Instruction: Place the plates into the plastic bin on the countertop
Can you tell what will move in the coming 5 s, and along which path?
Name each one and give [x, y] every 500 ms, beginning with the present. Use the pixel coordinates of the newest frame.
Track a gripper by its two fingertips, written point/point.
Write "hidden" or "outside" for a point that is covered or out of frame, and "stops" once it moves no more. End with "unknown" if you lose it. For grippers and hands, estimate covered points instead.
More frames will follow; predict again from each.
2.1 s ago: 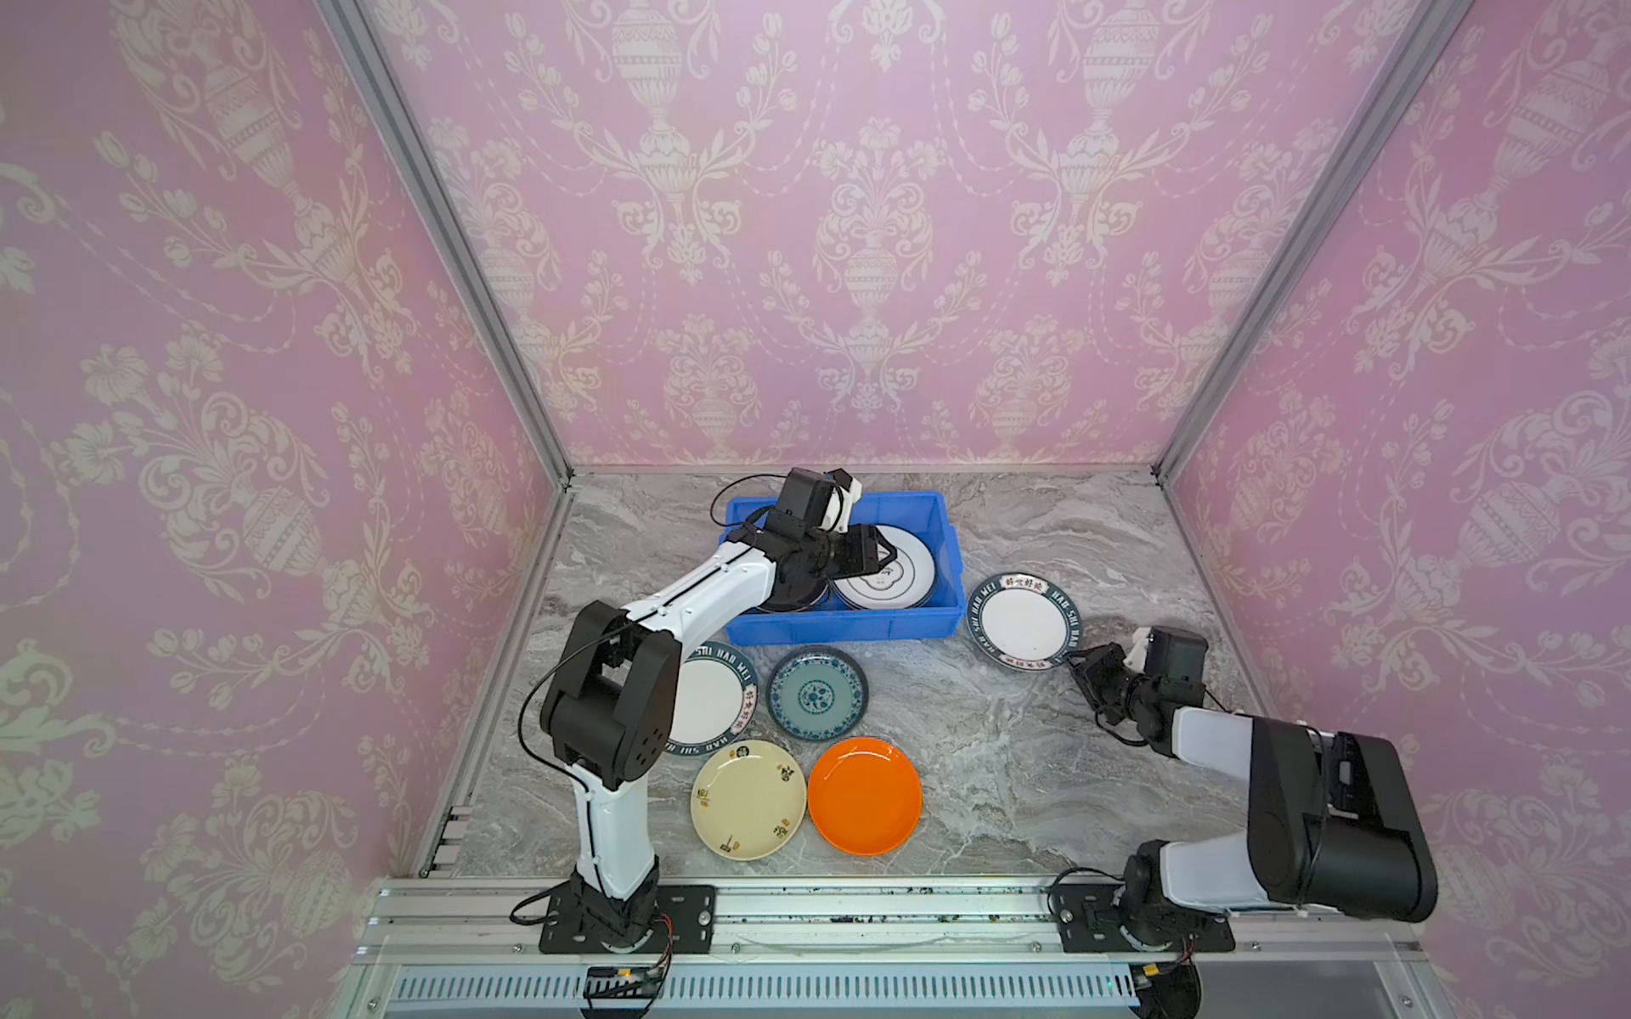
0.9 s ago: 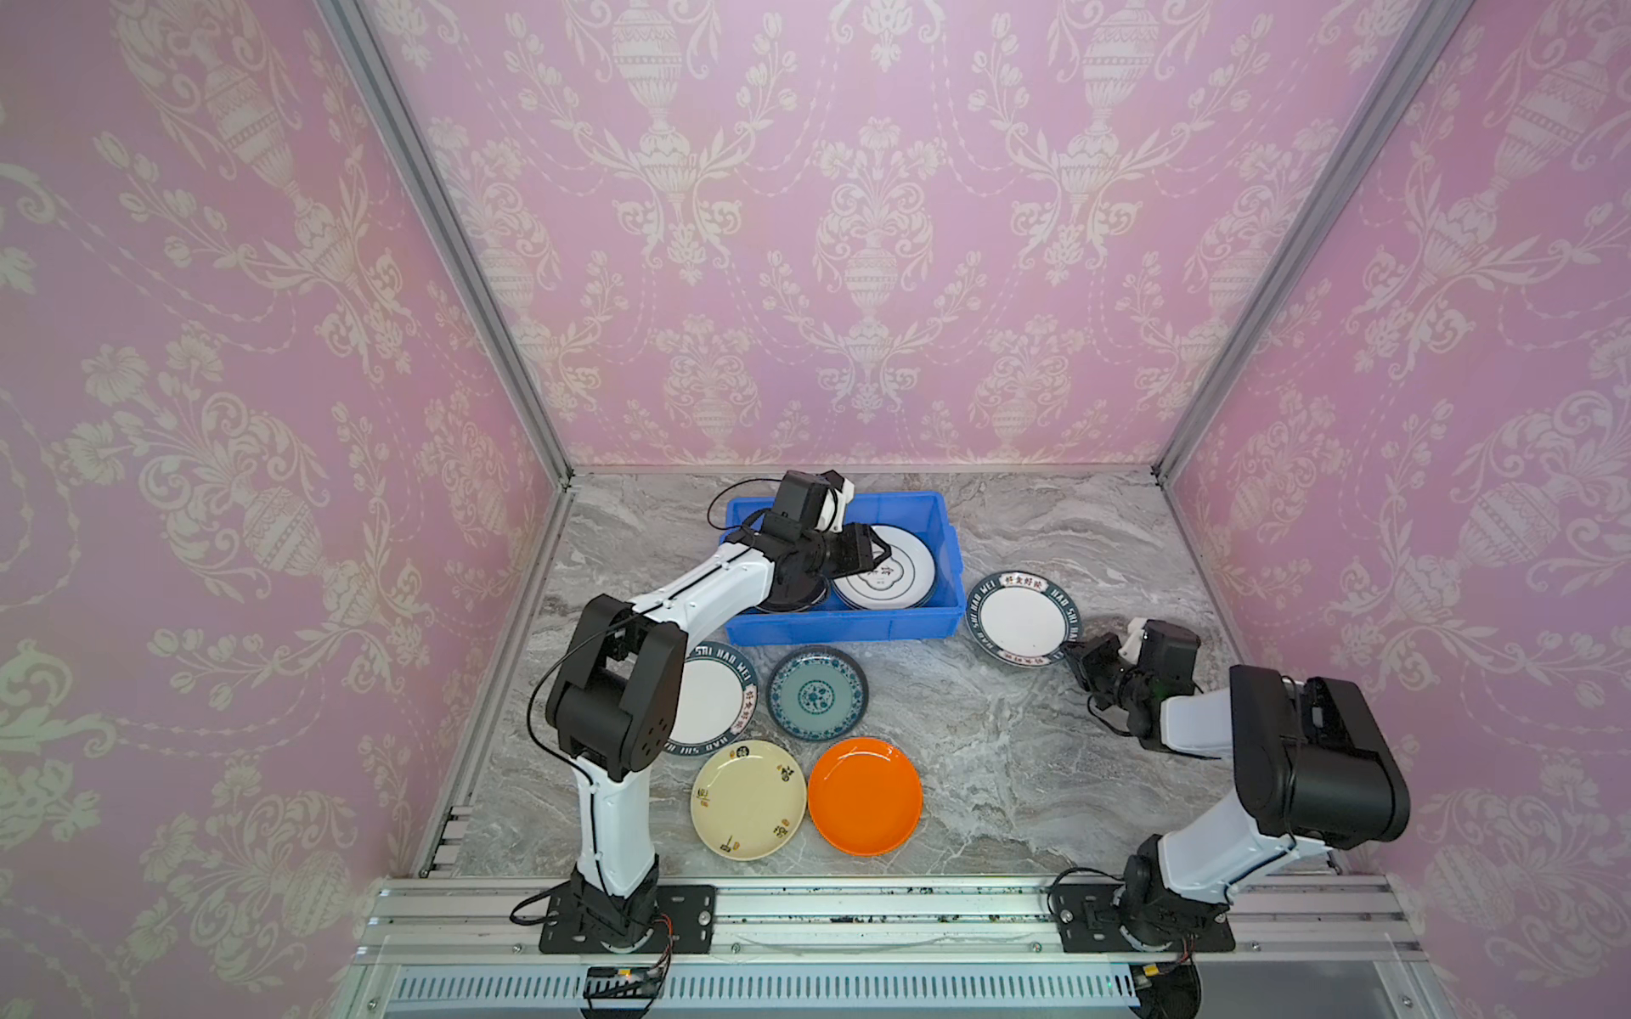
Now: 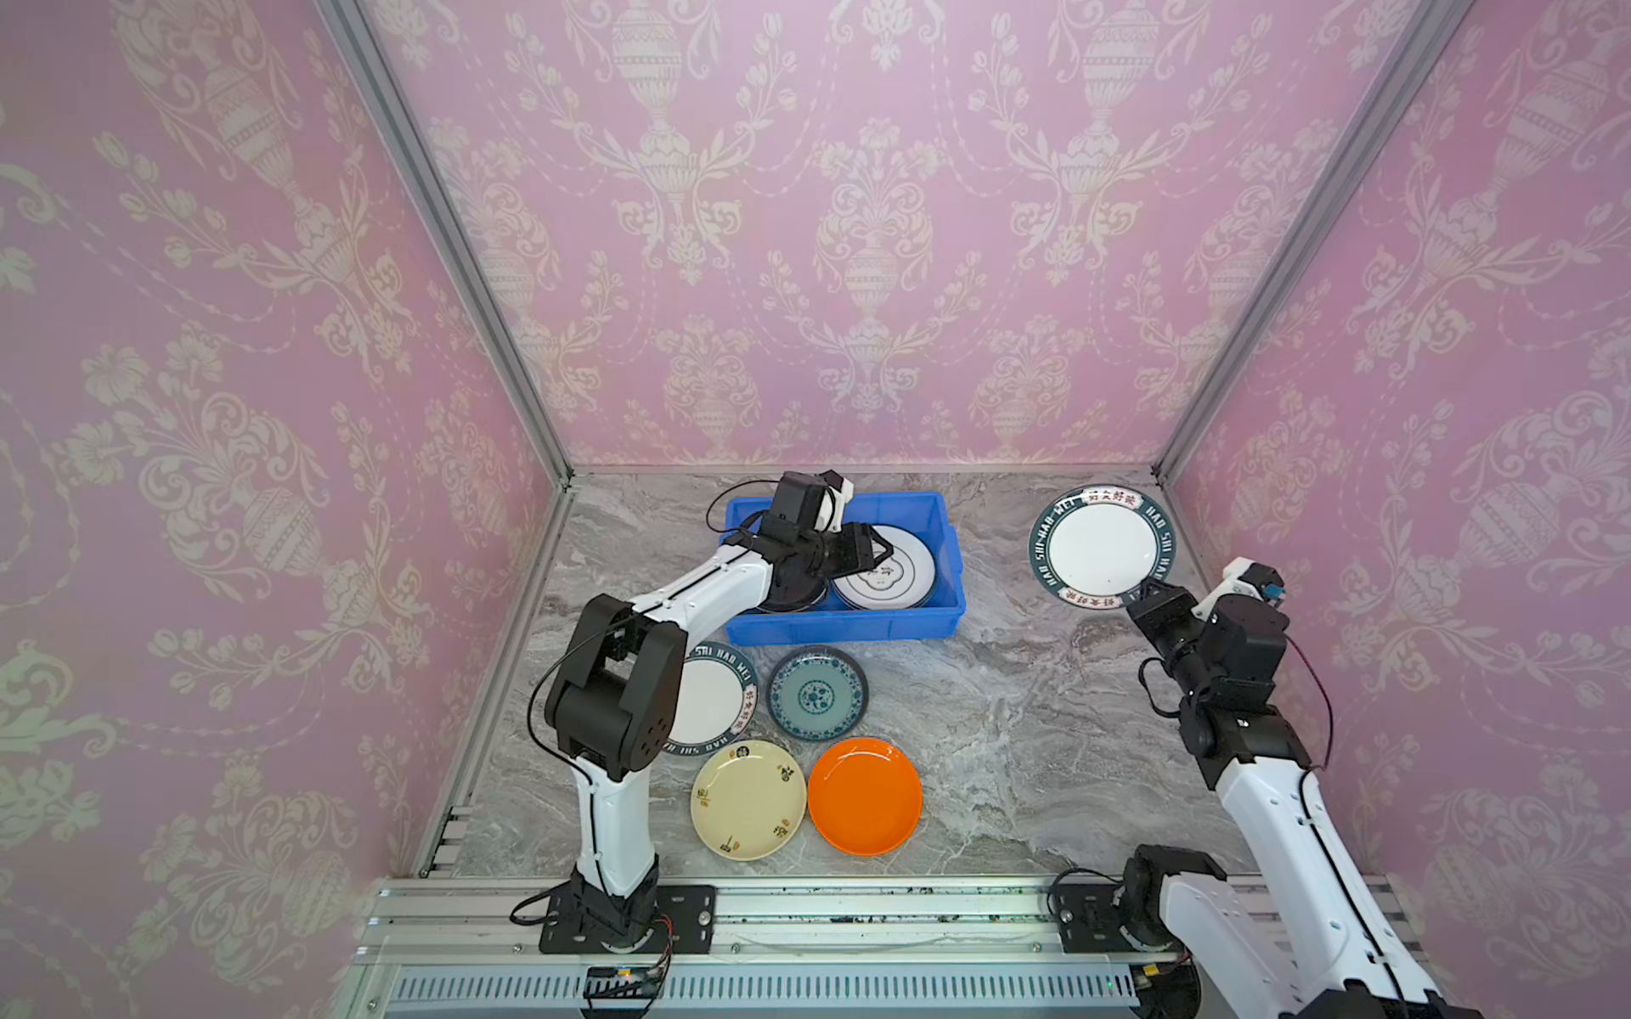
white plate with dark lettered rim: [1104, 548] [976, 550] [951, 545] [889, 549] [871, 560] [881, 559] stops
robot's left gripper: [867, 556]/[891, 550] [889, 544]/[911, 534] [901, 538]/[902, 537] [856, 542]/[857, 541] [828, 552]/[830, 551] [843, 557]/[844, 556] [834, 560]/[848, 553] [830, 554]/[848, 550] [828, 558]/[848, 555] [832, 552]/[856, 551] [832, 541]/[860, 541]
robot's right gripper: [1146, 580]/[1147, 581] [1029, 565]/[1029, 566] [1001, 558]/[1001, 558] [1008, 540]/[1021, 553] [1037, 544]/[1048, 559] [1032, 553]/[1042, 567] [1030, 559]/[1040, 573] [1034, 571]/[1045, 585] [1037, 576]/[1049, 590] stops

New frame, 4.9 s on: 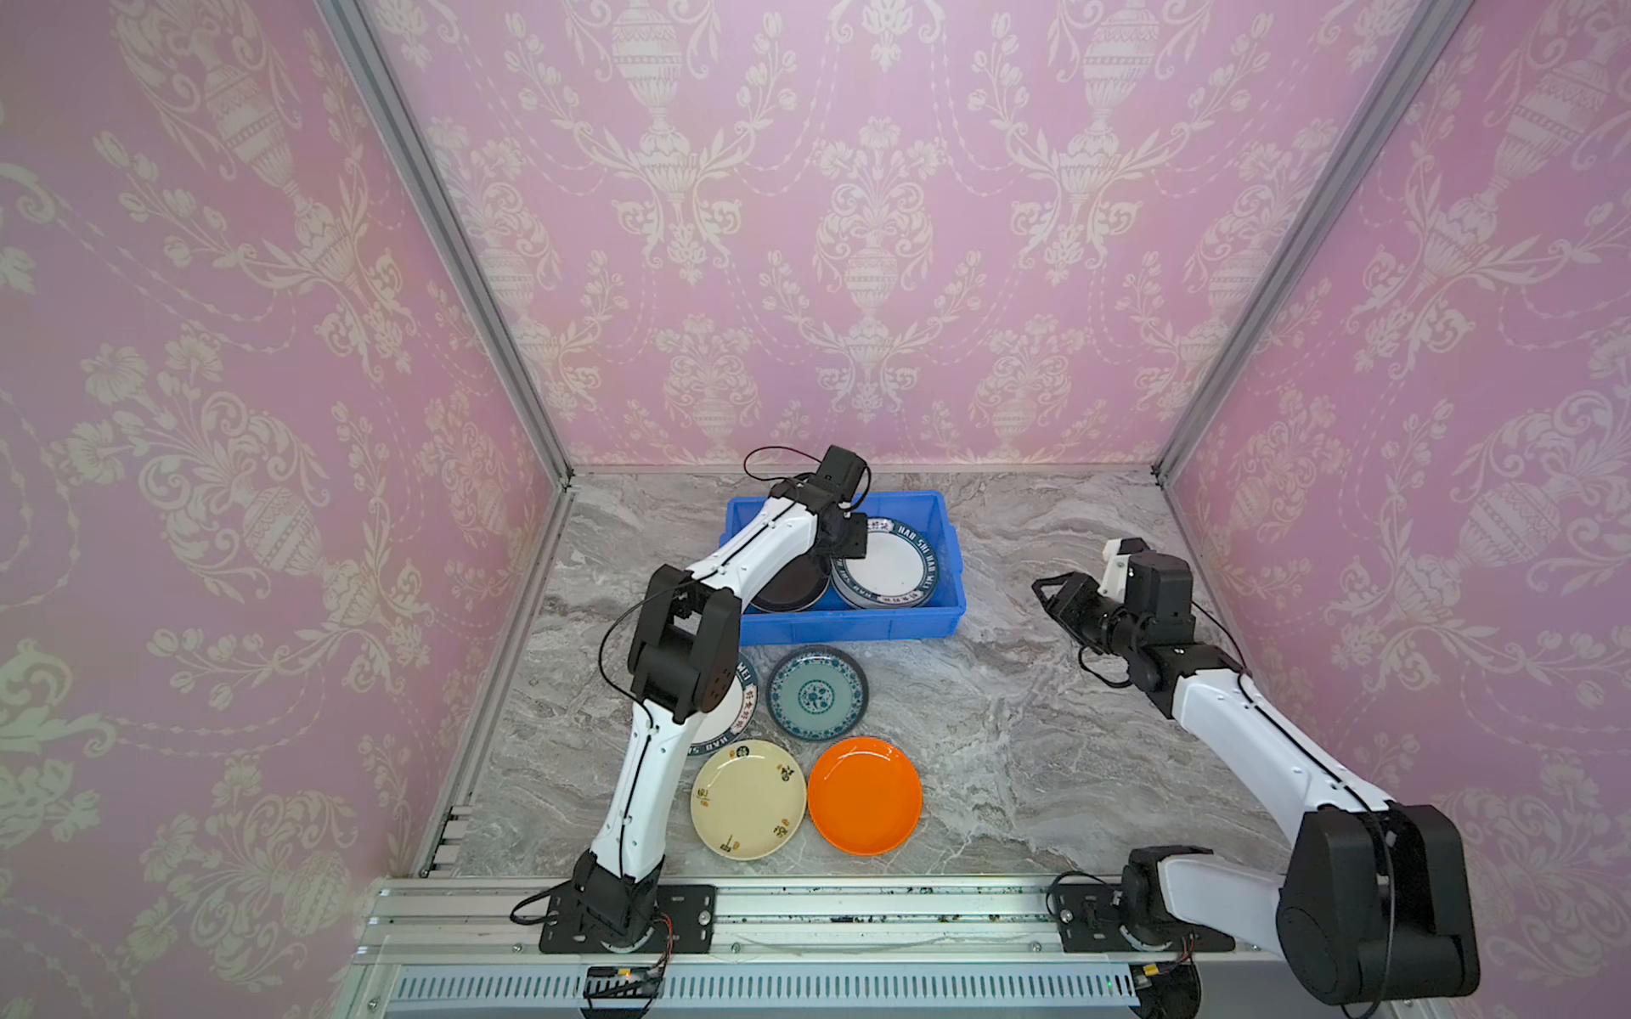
orange plate: [864, 795] [864, 795] [864, 795] [864, 795] [864, 795] [864, 795] [864, 795] [864, 795] [862, 735] [858, 636] [838, 586]
robot's left gripper: [831, 546]/[859, 546] [837, 537]/[867, 538] [829, 541]/[866, 543] [837, 588]/[874, 590] [815, 645]/[850, 648] [817, 669]/[852, 670] [827, 663]/[860, 663] [829, 664]/[862, 664] [829, 643]/[861, 643] [788, 544]/[823, 534] [782, 526]/[814, 513]
robot's right gripper: [1035, 584]/[1049, 598] [1032, 586]/[1047, 599] [992, 627]/[1006, 633] [961, 691]/[979, 695] [937, 738]/[955, 740] [914, 765]/[933, 767] [900, 776]/[911, 779] [901, 781]/[903, 781] [915, 783]/[916, 784] [918, 642]/[920, 642] [860, 552]/[861, 552]

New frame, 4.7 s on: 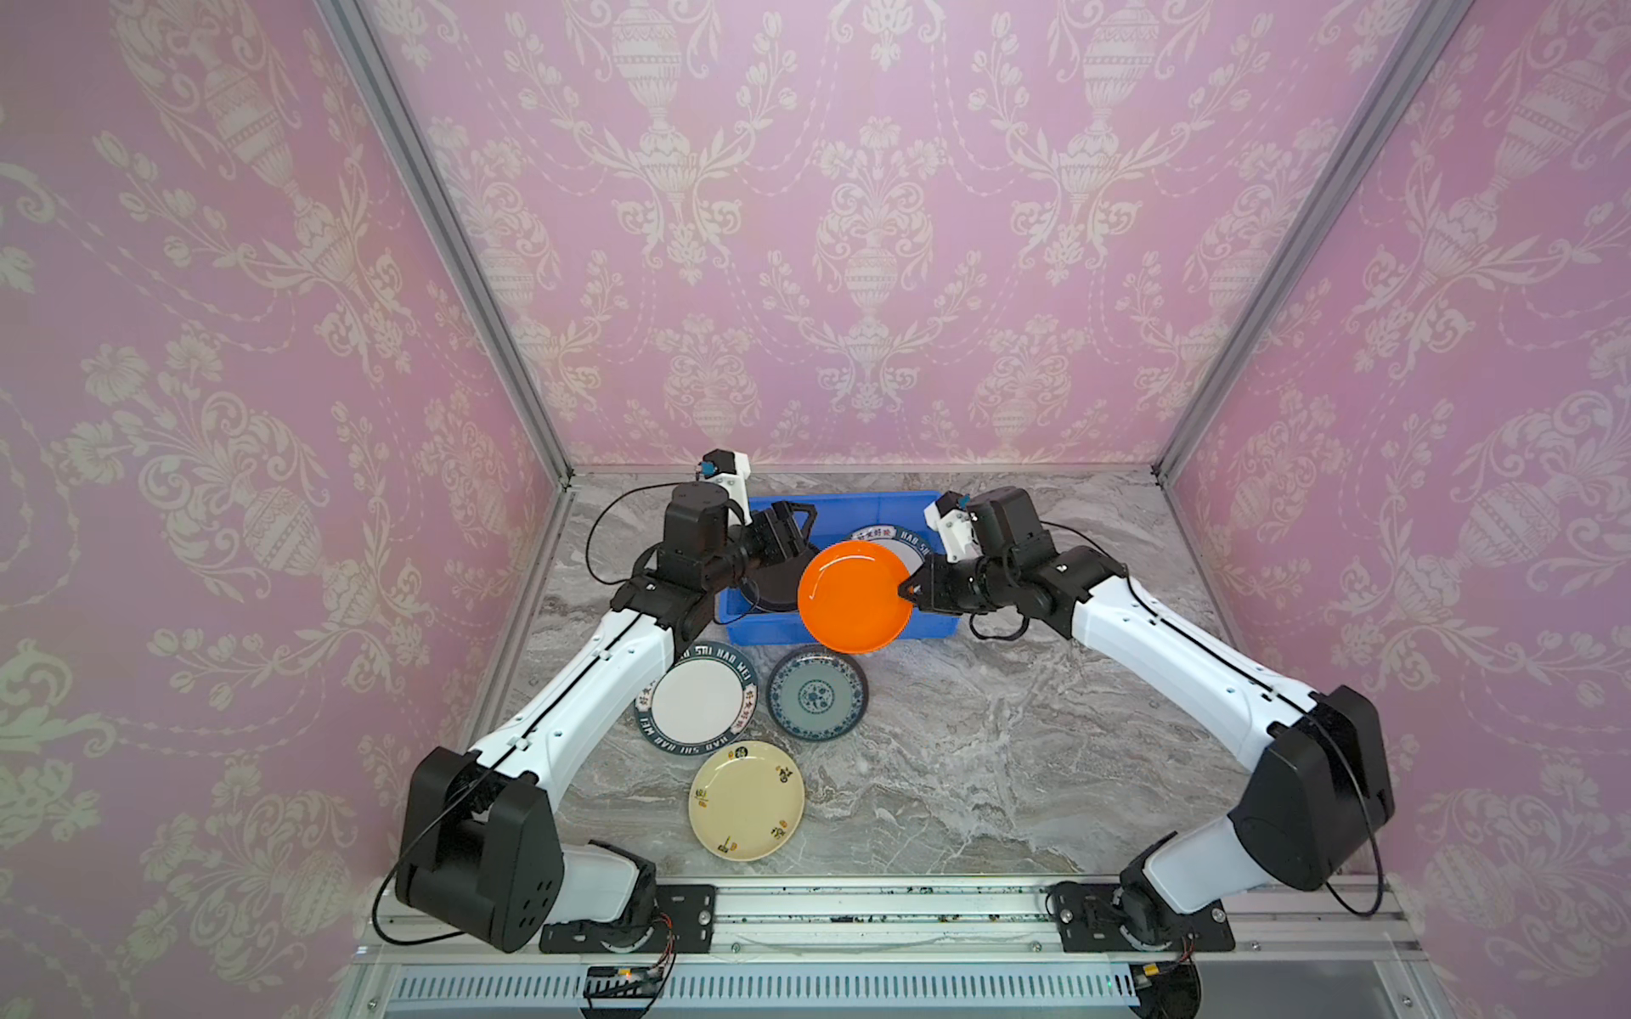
orange plate: [856, 596] [827, 579] [797, 562] [788, 561] stops
robot's left gripper: [779, 522]/[813, 511] [782, 525]/[814, 512] [782, 529]/[814, 516] [789, 534]/[821, 521] [797, 544]/[830, 533] [799, 547]/[833, 537] [796, 550]/[832, 540] [798, 558]/[833, 548] [799, 558]/[835, 548] stops
robot's right gripper: [901, 590]/[903, 590] [839, 542]/[840, 543] [825, 548]/[826, 548] [810, 549]/[825, 554] [821, 558]/[839, 561] [816, 561]/[834, 563] [816, 568]/[834, 570] [813, 570]/[831, 571] [806, 584]/[825, 584] [830, 549]/[851, 548] [882, 571]/[904, 571]

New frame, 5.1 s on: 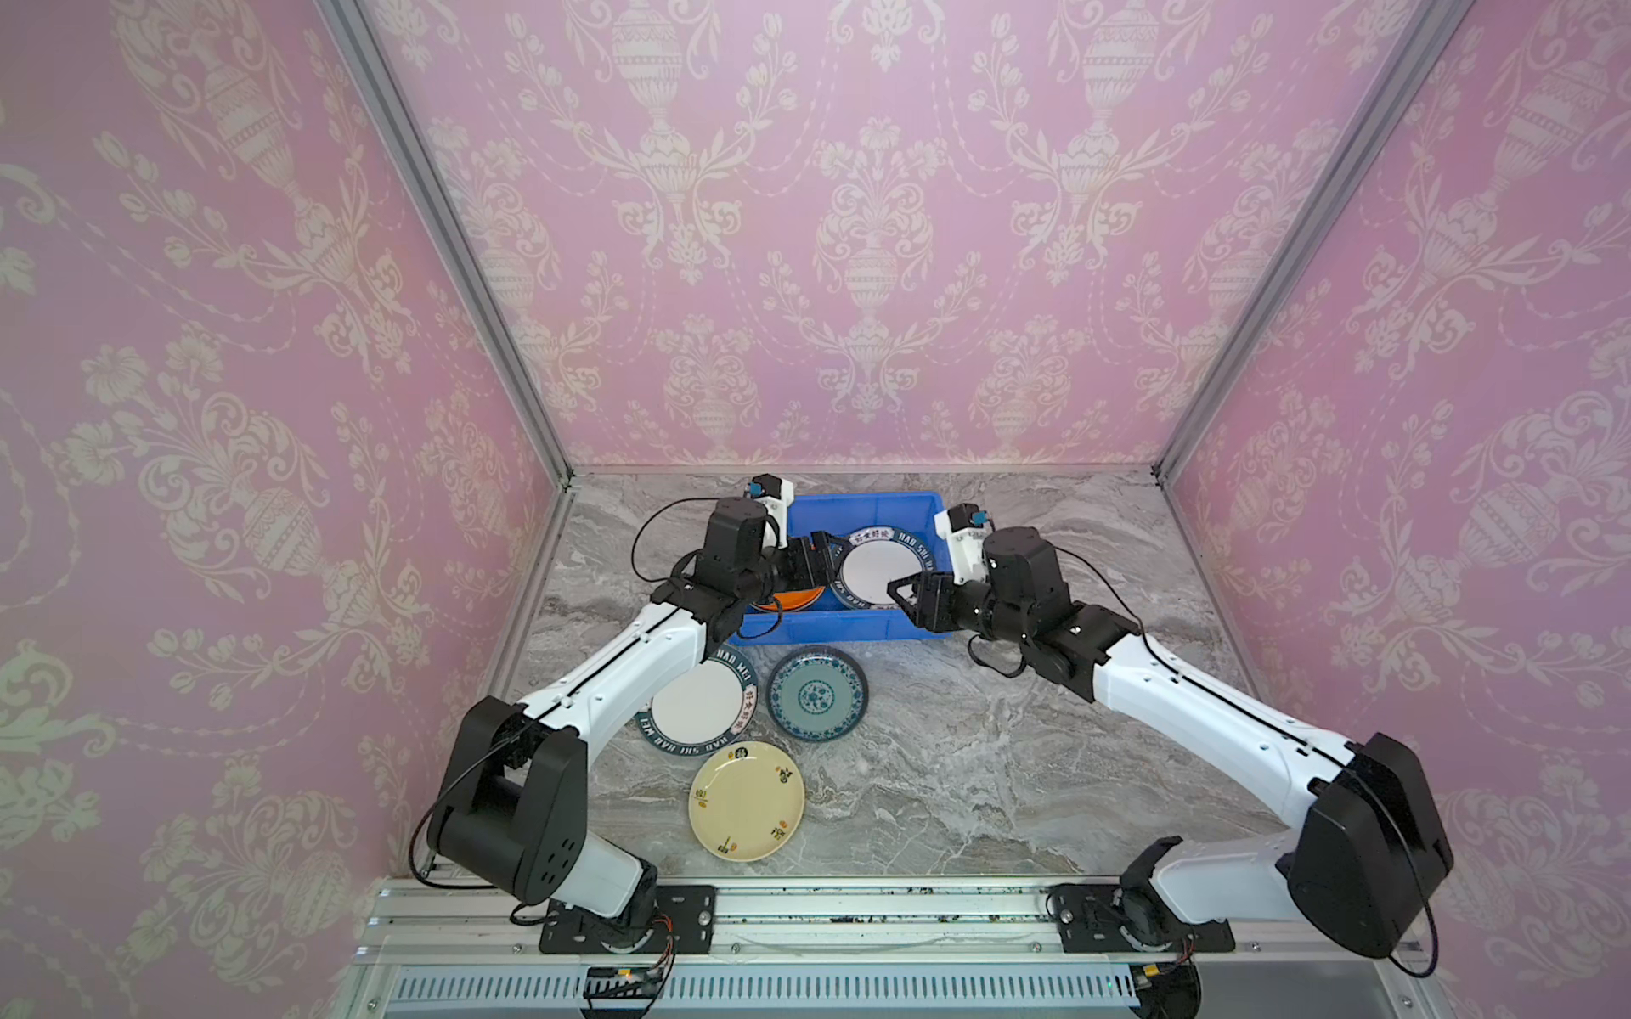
teal patterned plate: [815, 693] [815, 693] [815, 693] [815, 693] [815, 693] [817, 693] [822, 693] [847, 689] [859, 575] [807, 552] [782, 566]
robot's left gripper: [807, 552]/[847, 546] [811, 556]/[849, 550] [811, 564]/[848, 558] [811, 567]/[848, 561] [808, 568]/[844, 562] [803, 570]/[839, 563] [802, 566]/[837, 558] [787, 560]/[824, 551] [769, 554]/[808, 547] [756, 610]/[795, 602] [762, 613]/[799, 604]
robot's right gripper: [888, 587]/[911, 587] [891, 672]/[919, 676] [894, 677]/[913, 686] [875, 688]/[885, 696] [861, 683]/[866, 688] [856, 687]/[860, 691] [860, 692]/[861, 692] [897, 682]/[898, 683] [903, 560]/[905, 560] [846, 539]/[848, 539] [819, 554]/[820, 555]

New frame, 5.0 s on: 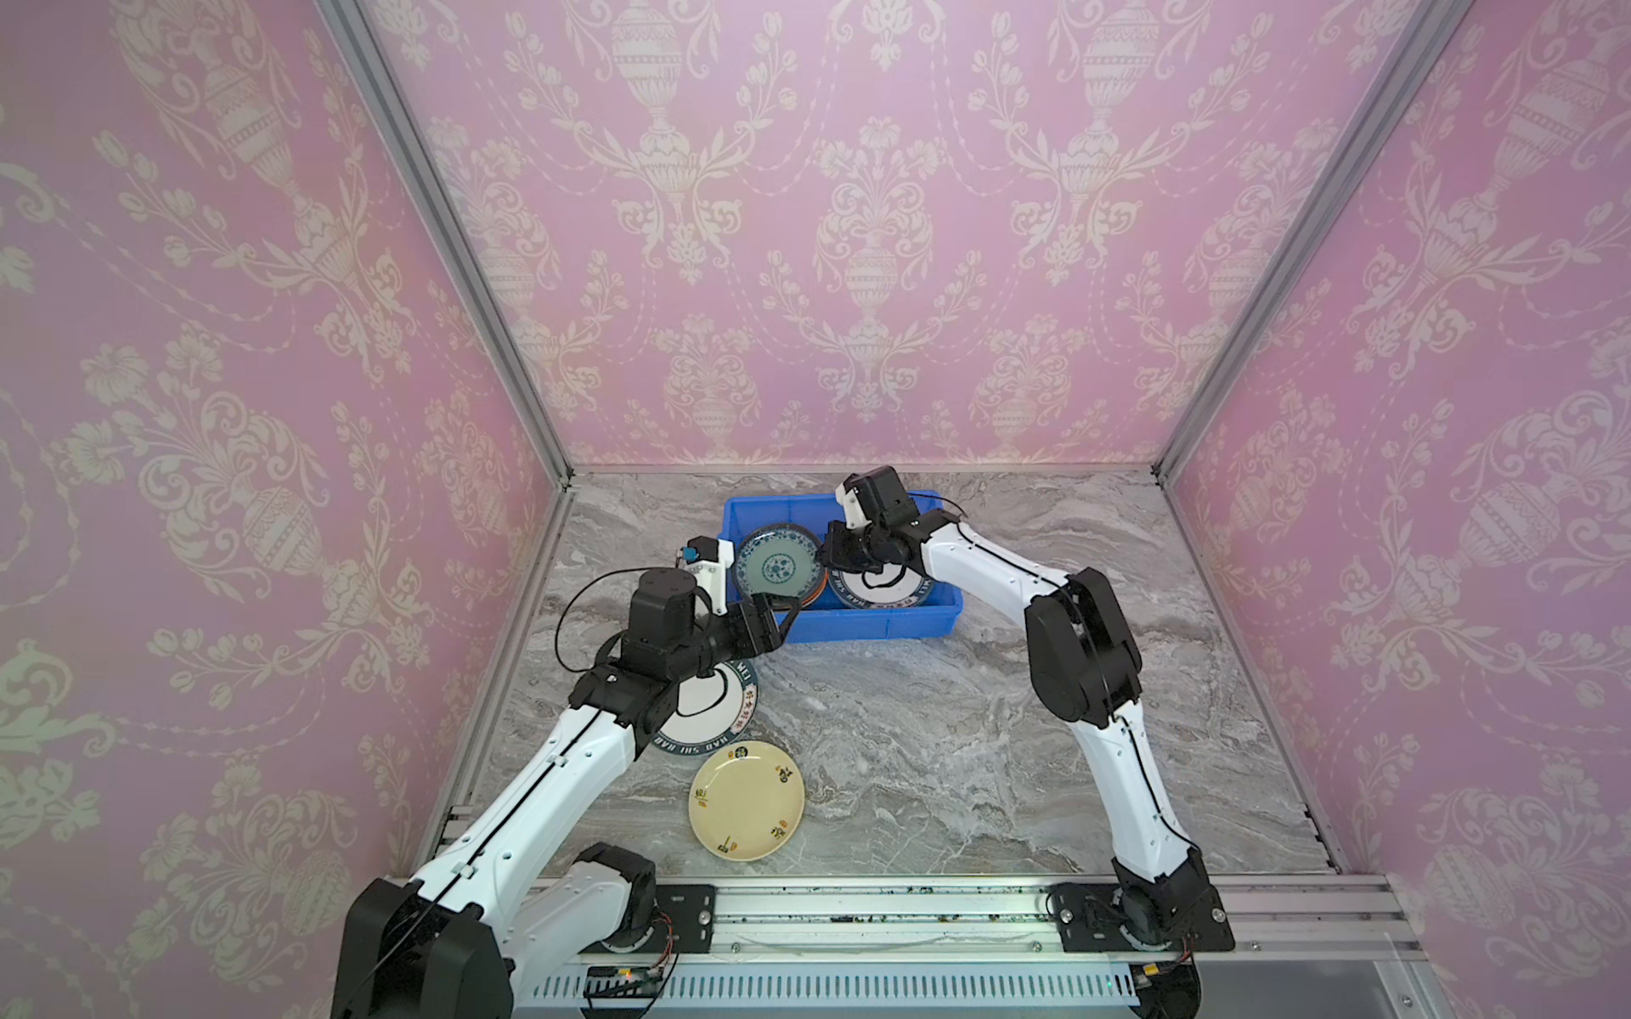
robot's right gripper: [819, 554]/[820, 555] [814, 548]/[819, 550] [811, 544]/[823, 547] [818, 550]/[835, 554] [817, 548]/[828, 550] [808, 557]/[819, 559] [795, 558]/[805, 559] [810, 565]/[821, 567] [841, 757]/[857, 754] [822, 785]/[836, 783] [794, 789]/[804, 788]

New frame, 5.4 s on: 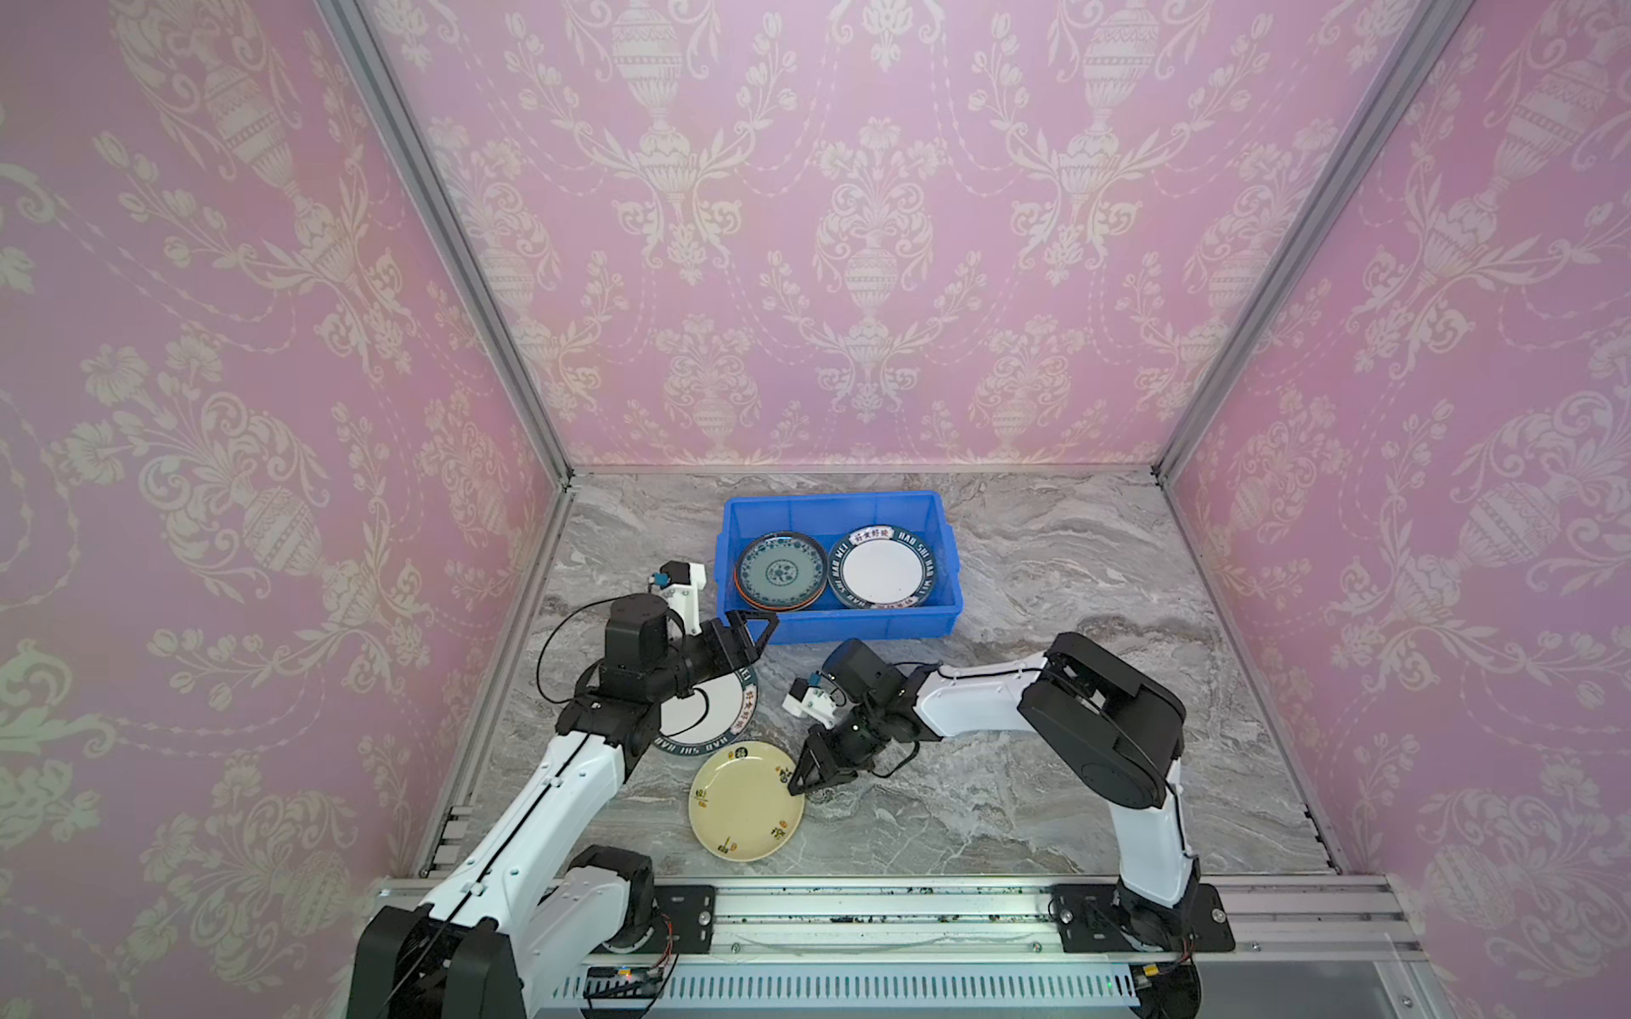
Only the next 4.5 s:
cream floral plate: [747, 800] [761, 800] [781, 729] [819, 600] [809, 553] [796, 547] [787, 557] stops
robot's left gripper: [743, 632]/[776, 619] [743, 633]/[776, 619] [738, 597]/[773, 586] [742, 557]/[776, 549] [739, 567]/[774, 558] [735, 595]/[771, 581] stops
robot's right gripper: [791, 791]/[795, 791] [799, 791]/[801, 791] [833, 725]/[834, 725] [873, 598]/[874, 598] [849, 553]/[850, 554] [834, 551]/[835, 552] [824, 558]/[828, 560] [825, 561]/[838, 565] [825, 560]/[829, 561] [819, 550]/[830, 553]

